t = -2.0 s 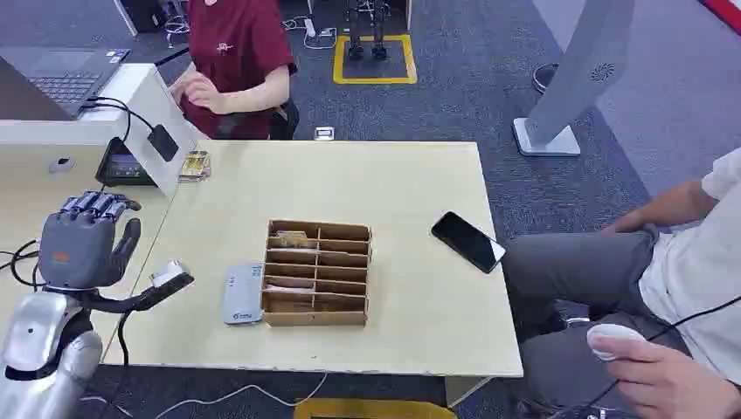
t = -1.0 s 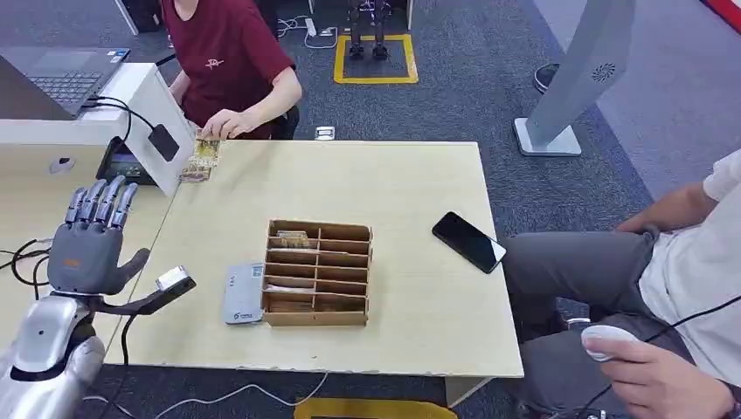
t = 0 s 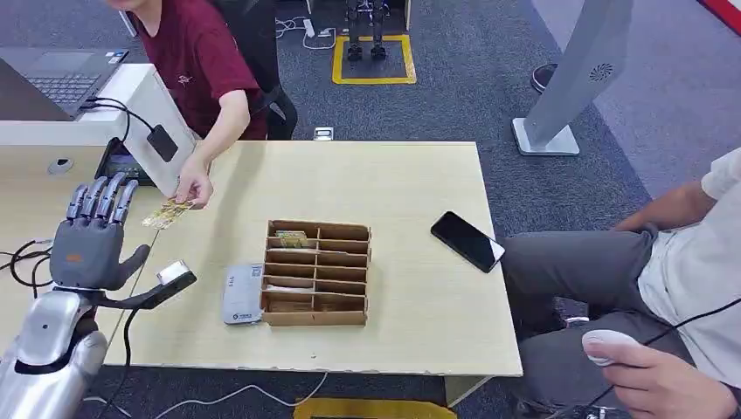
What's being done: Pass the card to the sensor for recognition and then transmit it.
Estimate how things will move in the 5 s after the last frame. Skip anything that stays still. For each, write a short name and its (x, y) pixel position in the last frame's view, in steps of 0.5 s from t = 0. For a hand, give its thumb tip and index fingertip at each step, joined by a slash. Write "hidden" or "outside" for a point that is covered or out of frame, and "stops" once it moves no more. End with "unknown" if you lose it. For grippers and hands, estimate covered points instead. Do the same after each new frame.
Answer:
yellow printed card: (167, 213) (138, 236) (136, 231) (165, 255) (185, 258) (202, 255) (206, 254) (206, 263) (220, 278) stops
yellow printed card: hidden (195, 168) (195, 168) (195, 166) (228, 211) (270, 268) (285, 287) stops
round white controller: (613, 348) (621, 353) (635, 345) (622, 318) (592, 313) (557, 314) (546, 323) (551, 318) (551, 311) (546, 313) (542, 316)
left robot hand: (146, 247)/(134, 182) (142, 246)/(134, 189) (138, 233)/(140, 223) (165, 257)/(156, 243) (184, 259)/(174, 246) (201, 255)/(191, 245) (208, 255)/(196, 247) (208, 263)/(198, 256) (220, 277)/(208, 269) stops
maroon-shirted person's right hand (as seen in image): (179, 199)/(186, 205) (150, 224)/(156, 227) (150, 211)/(150, 217) (187, 164)/(183, 175) (220, 201)/(224, 212) (253, 258)/(266, 268) (265, 285)/(278, 299) (237, 250)/(241, 264) (207, 171)/(213, 189) (193, 167)/(192, 183) (191, 169)/(190, 185)
white-shirted person's hand with watch: (629, 344)/(586, 348) (637, 347)/(595, 354) (645, 331)/(607, 341) (623, 305)/(593, 317) (590, 301)/(565, 316) (554, 303)/(534, 320) (543, 312)/(525, 329) (548, 307)/(530, 325) (548, 301)/(531, 317) (542, 302)/(526, 321) (538, 305)/(521, 324)

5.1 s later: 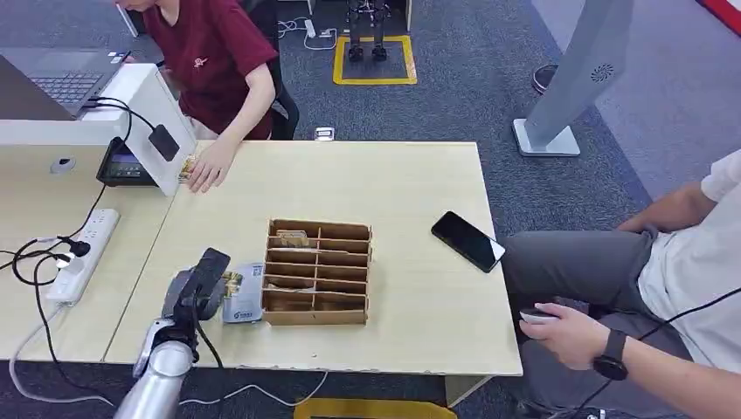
yellow printed card: (219, 284) (223, 278) (231, 281) (230, 277) (188, 239) (135, 194) hidden (138, 99) (175, 124) (189, 151) (190, 167)
round white controller: (541, 317) (540, 318) (563, 304) (590, 276) (586, 239) (543, 222) (538, 213) (583, 226) (638, 247) hidden hidden
left robot hand: (222, 282)/(211, 273) (223, 281)/(210, 265) (231, 283)/(218, 267) (230, 278)/(217, 265) (188, 240)/(174, 233) (114, 155)/(102, 145) (97, 94)/(95, 80) (144, 110)/(146, 85) (182, 168)/(181, 111) (192, 237)/(190, 159) (196, 270)/(204, 196)
maroon-shirted person's right hand (as seen in image): (191, 169)/(190, 185) (192, 166)/(193, 183) (189, 153)/(194, 174) (190, 147)/(195, 169) (192, 147)/(196, 170) (169, 127)/(175, 155) (134, 96)/(133, 120) (141, 95)/(138, 106) (175, 120)/(173, 131) (190, 145)/(189, 155) (190, 156)/(191, 170)
maroon-shirted person's left hand (as seen in image): outside outside outside outside (163, 72)/(158, 77) (165, 77)/(161, 82) (166, 82)/(163, 89) outside (114, 41)/(112, 53) (116, 30)/(105, 43) (127, 23)/(112, 35)
white-shirted person's hand with watch: (537, 306)/(520, 324) (535, 306)/(519, 324) (563, 294)/(535, 304) (592, 263)/(556, 272) (589, 225)/(559, 227) (551, 216)/(527, 202) (543, 211)/(517, 199) (585, 223)/(556, 217) (678, 246)/(650, 243) (725, 253)/(700, 247) (692, 250)/(667, 243)

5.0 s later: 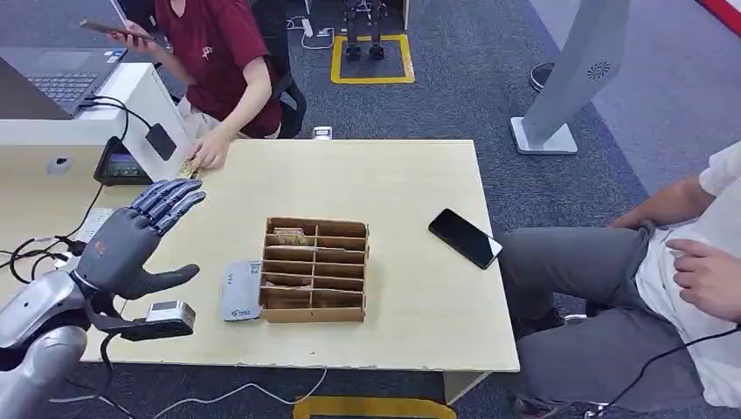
yellow printed card: (287, 289) (287, 289) (287, 289) (287, 289) (287, 289) (287, 289) (287, 290) (285, 293) (235, 243) (122, 130) (20, 50)
round white controller: hidden hidden hidden (650, 262) (646, 266) (641, 268) (640, 271) (641, 273) hidden hidden (579, 244)
left robot hand: (196, 270)/(204, 196) (242, 315)/(263, 252) (275, 326)/(295, 260) (280, 324)/(299, 257) (280, 324)/(297, 257) (276, 324)/(292, 258) (271, 315)/(284, 270) (268, 301)/(276, 288) (216, 245)/(223, 231) (139, 162)/(146, 145) outside
maroon-shirted person's right hand (as seen in image): (190, 156)/(191, 170) (189, 157)/(193, 170) (189, 155)/(191, 168) (190, 155)/(190, 166) (191, 154)/(192, 167) (190, 152)/(194, 168) (189, 151)/(193, 168) (188, 152)/(191, 167) (188, 154)/(191, 168) (188, 137)/(190, 153) (188, 93)/(187, 115)
white-shirted person's hand with watch: (692, 250)/(667, 243) (678, 256)/(653, 250) (664, 256)/(637, 250) (652, 263)/(625, 258) (647, 267)/(619, 262) (644, 270)/(617, 266) (645, 274)/(618, 271) (646, 275)/(621, 273) outside outside (596, 237)/(559, 250)

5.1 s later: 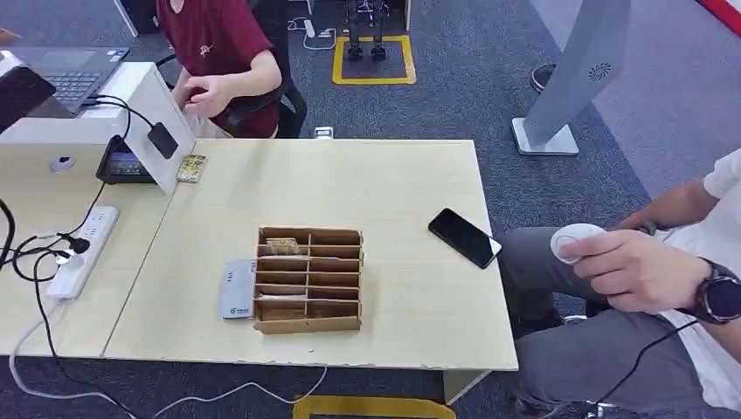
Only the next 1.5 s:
yellow printed card: (0, 34) (102, 104) (150, 120) (188, 150)
left robot hand: outside (97, 108)/(95, 85) (128, 120)/(118, 75) (132, 137)/(117, 58)
maroon-shirted person's right hand (as seen in image): (188, 85)/(186, 108) (102, 82)/(116, 102) (154, 114)/(157, 124) (192, 144)/(197, 152)

